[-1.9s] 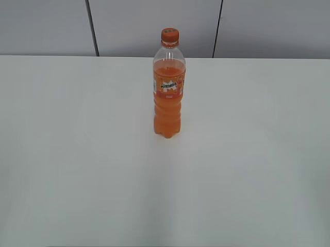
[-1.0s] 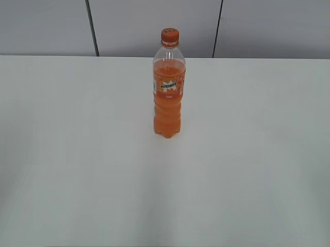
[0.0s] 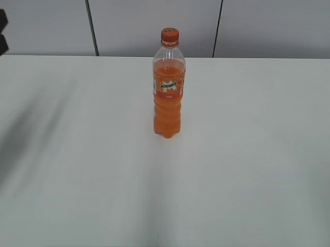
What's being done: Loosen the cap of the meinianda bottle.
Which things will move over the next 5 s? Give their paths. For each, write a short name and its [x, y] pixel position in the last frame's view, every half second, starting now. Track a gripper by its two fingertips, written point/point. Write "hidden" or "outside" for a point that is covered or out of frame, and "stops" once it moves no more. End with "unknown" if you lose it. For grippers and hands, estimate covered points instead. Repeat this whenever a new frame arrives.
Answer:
orange Mirinda soda bottle: [168, 87] [168, 87] [168, 87] [168, 87] [168, 87] [168, 87] [168, 87] [168, 87] [169, 87] [186, 96] [224, 116]
orange bottle cap: [170, 35] [170, 35] [170, 35] [170, 35] [170, 35] [170, 35] [170, 35] [170, 35] [170, 35] [190, 43] [234, 60]
robot's left gripper: outside/[1, 13] [50, 28]/[68, 35] [101, 53]/[110, 65] [123, 80]/[127, 99] [143, 94]/[147, 112] [159, 101]/[166, 119] [173, 95]/[181, 113] [175, 94]/[181, 108] [175, 96]/[180, 107] [192, 103]/[197, 116] [231, 124]/[237, 140]

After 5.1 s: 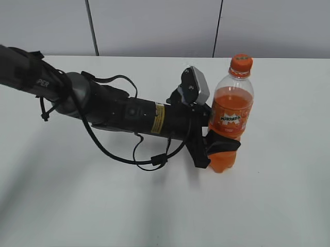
orange bottle cap: [241, 63] [251, 65] stops
robot's right gripper: outside outside outside outside outside outside [294, 48]/[318, 48] [243, 57]/[266, 56] [238, 65]/[260, 64] [239, 65]/[255, 65] [249, 71]/[249, 58]

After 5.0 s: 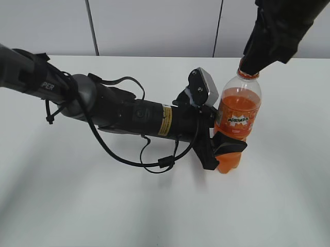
robot's right gripper: [249, 71]/[249, 58] [250, 72]/[244, 57] [248, 72]/[239, 58] [248, 72]/[238, 58] [249, 72]/[236, 59] [248, 61]/[247, 61] [271, 27]/[271, 27] [274, 11]/[288, 7] [255, 36]/[285, 35] [235, 68]/[263, 66] [237, 75]/[261, 71]

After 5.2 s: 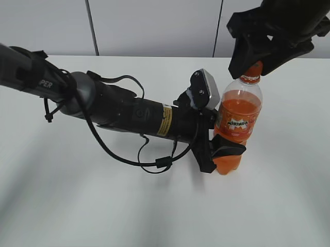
orange bottle cap: [252, 68] [251, 68] [251, 68] [251, 62] [277, 43] [321, 17] hidden hidden hidden [295, 131] [285, 129]
robot's right gripper: [233, 74]/[256, 72] [239, 76]/[252, 71] [250, 81]/[244, 66] [253, 79]/[241, 65] [265, 51]/[256, 32] [310, 20]/[326, 14] outside outside [302, 114]/[314, 114] [284, 135]/[296, 135] [273, 134]/[284, 133]

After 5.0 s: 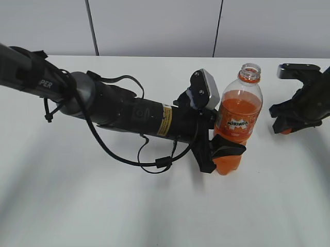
orange bottle cap: [285, 129] [277, 132] [274, 134] [271, 135] stops
robot's left gripper: [239, 132]/[245, 149] [239, 132]/[245, 149] [239, 132]/[245, 149] [235, 128]/[244, 153] [227, 128]/[234, 153] [199, 131]/[199, 156] [153, 95]/[160, 115] [77, 67]/[96, 80] [34, 60]/[57, 69] [13, 48]/[38, 57] [12, 40]/[37, 47]
robot's right gripper: [273, 134]/[284, 133] [266, 138]/[277, 136] [262, 140]/[280, 137] [260, 137]/[283, 135] [265, 119]/[289, 116] [271, 101]/[296, 99] [285, 70]/[311, 63] [297, 34]/[324, 25] [306, 22]/outside [325, 23]/outside outside

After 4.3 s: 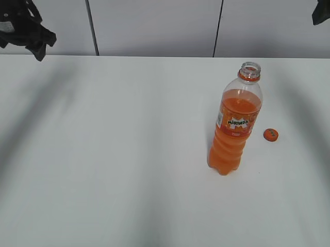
robot's left gripper: [17, 42]/[42, 51] [21, 43]/[45, 50] outside/[10, 72] outside outside outside stops
robot's right gripper: [316, 25]/outside outside outside outside outside outside stops

